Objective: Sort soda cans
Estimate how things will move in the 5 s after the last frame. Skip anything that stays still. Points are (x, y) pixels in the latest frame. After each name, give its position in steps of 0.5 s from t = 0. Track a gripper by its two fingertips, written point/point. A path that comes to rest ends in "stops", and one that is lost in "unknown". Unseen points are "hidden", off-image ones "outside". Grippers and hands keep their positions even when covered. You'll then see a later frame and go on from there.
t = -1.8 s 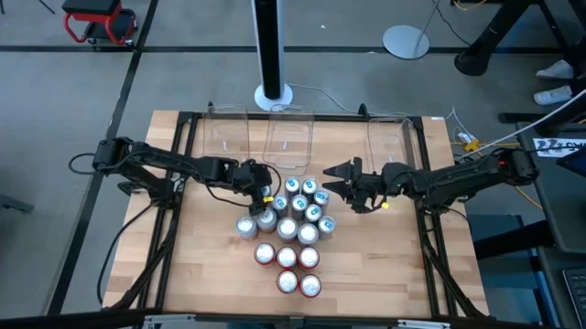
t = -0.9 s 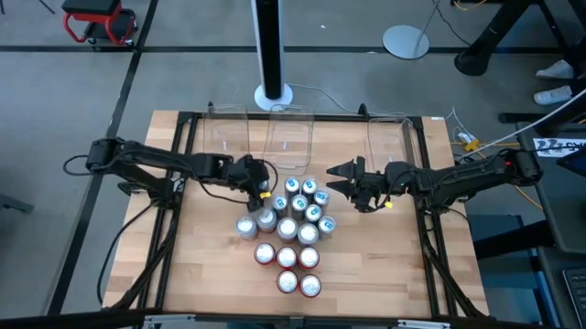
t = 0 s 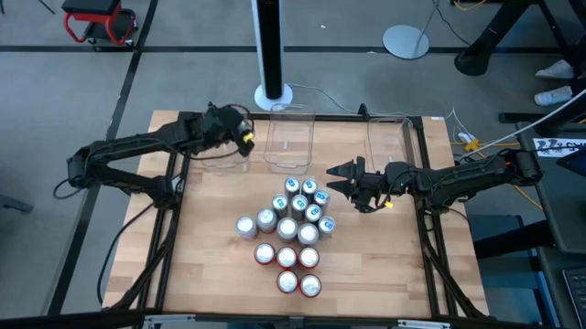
robot's left gripper: (240, 119)/(250, 128) (229, 105)/(241, 111) (234, 109)/(245, 114) (233, 113)/(244, 118) (231, 113)/(246, 120) (227, 99)/(242, 106) (250, 113)/(261, 126) (272, 142)/(277, 160) (278, 150)/(282, 170) (281, 152)/(284, 177) (284, 175)/(285, 199)

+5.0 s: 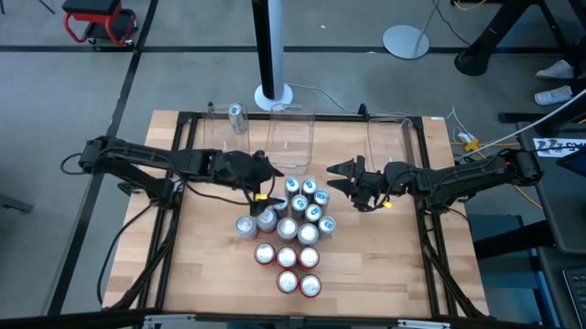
slim silver can: (281, 208) (281, 208) (281, 208) (281, 207) (281, 205) (277, 198) (270, 188) (257, 167) hidden hidden hidden
robot's left gripper: (284, 175)/(285, 199) (282, 189)/(284, 212) (279, 186)/(283, 208) (280, 188)/(285, 209) (281, 187)/(286, 208) (282, 191)/(285, 204) (275, 183)/(278, 196) (260, 150)/(266, 163) (233, 116)/(244, 127) (214, 107)/(227, 114) (212, 107)/(224, 112)

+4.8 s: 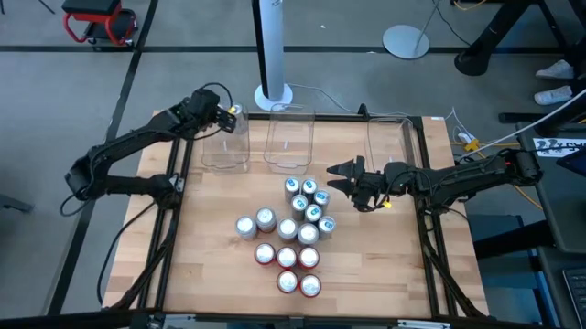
robot's left gripper: (213, 107)/(226, 112) (213, 111)/(225, 116) (220, 115)/(231, 120) (219, 113)/(233, 119) (218, 108)/(233, 115) (227, 104)/(240, 114) (263, 135)/(268, 151) (268, 147)/(271, 165) (281, 160)/(281, 178) (294, 172)/(290, 190) (297, 177)/(293, 194)

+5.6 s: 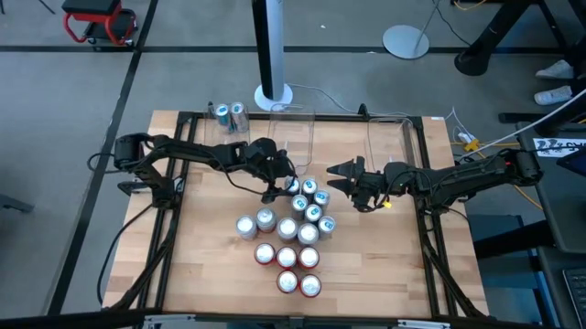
slim silver can: (292, 191) (292, 191) (292, 191) (292, 190) (287, 181) (271, 151) (246, 128) (236, 122) (238, 126) stops
robot's left gripper: (297, 179)/(293, 196) (297, 179)/(293, 195) (296, 181)/(293, 194) (297, 181)/(294, 193) (292, 171)/(290, 184) (272, 140)/(275, 155) (241, 112)/(250, 123) (230, 113)/(241, 120) (235, 118)/(246, 125) stops

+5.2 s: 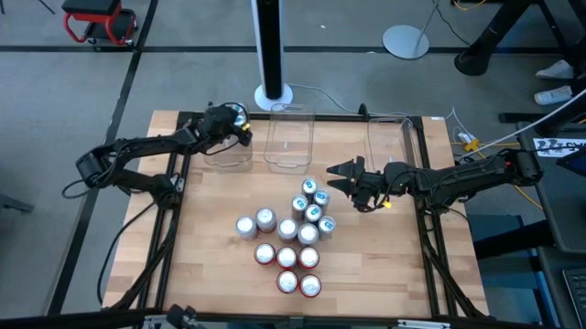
slim silver can: (299, 208) (299, 208) (299, 208) (299, 208) (299, 208) (299, 208) (299, 208) (299, 208) (299, 206) (293, 195) (278, 170)
robot's left gripper: (235, 115)/(249, 124) (246, 114)/(258, 127) (272, 147)/(275, 165) (288, 175)/(287, 194) (299, 188)/(296, 207) (305, 192)/(303, 210) (303, 192)/(301, 210) (304, 194)/(302, 211) (304, 196)/(303, 209) (300, 185)/(300, 199) (282, 157)/(287, 171)

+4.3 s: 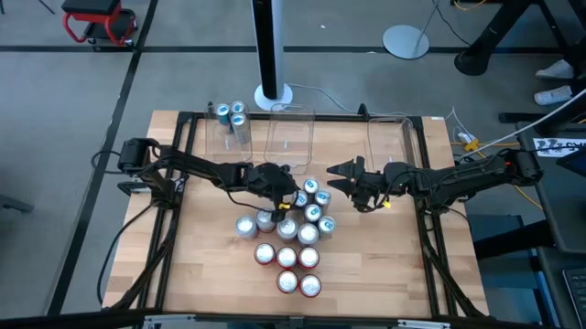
slim silver can: (299, 205) (284, 180) (272, 162) (264, 155) (264, 156) (250, 146) (231, 131) (228, 130) stops
robot's left gripper: (303, 193)/(302, 207) (292, 170)/(294, 184) (267, 141)/(274, 154) (264, 142)/(271, 155) (270, 152)/(276, 165) (244, 125)/(254, 137) (225, 120)/(237, 128) (218, 119)/(230, 125) stops

